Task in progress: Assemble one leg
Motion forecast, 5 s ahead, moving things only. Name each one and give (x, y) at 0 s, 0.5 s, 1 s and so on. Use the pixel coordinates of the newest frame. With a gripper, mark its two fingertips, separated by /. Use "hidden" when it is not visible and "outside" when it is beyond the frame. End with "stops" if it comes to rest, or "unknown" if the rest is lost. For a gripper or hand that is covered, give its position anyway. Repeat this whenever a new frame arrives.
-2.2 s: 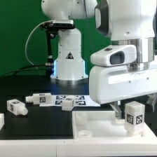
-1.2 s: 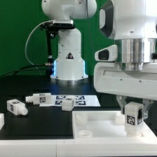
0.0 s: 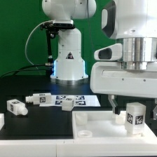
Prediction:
gripper: (121, 114)/(150, 118) (124, 115)/(151, 114) (124, 114)/(151, 112) (131, 114)/(143, 113) (131, 112)/(144, 114) (129, 112)/(138, 115) (124, 111)/(144, 116) (118, 113)/(148, 114) (122, 115)/(148, 112) (129, 115)/(142, 115) (129, 114)/(140, 116)

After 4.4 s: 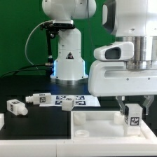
gripper: (128, 114)/(141, 114) (129, 114)/(141, 116) (131, 113)/(138, 117) (124, 112)/(143, 117) (124, 111)/(154, 115) (122, 114)/(149, 114) (129, 114)/(142, 115) (130, 112)/(141, 115) (126, 111)/(145, 117) (125, 115)/(152, 119) (125, 117)/(142, 119)

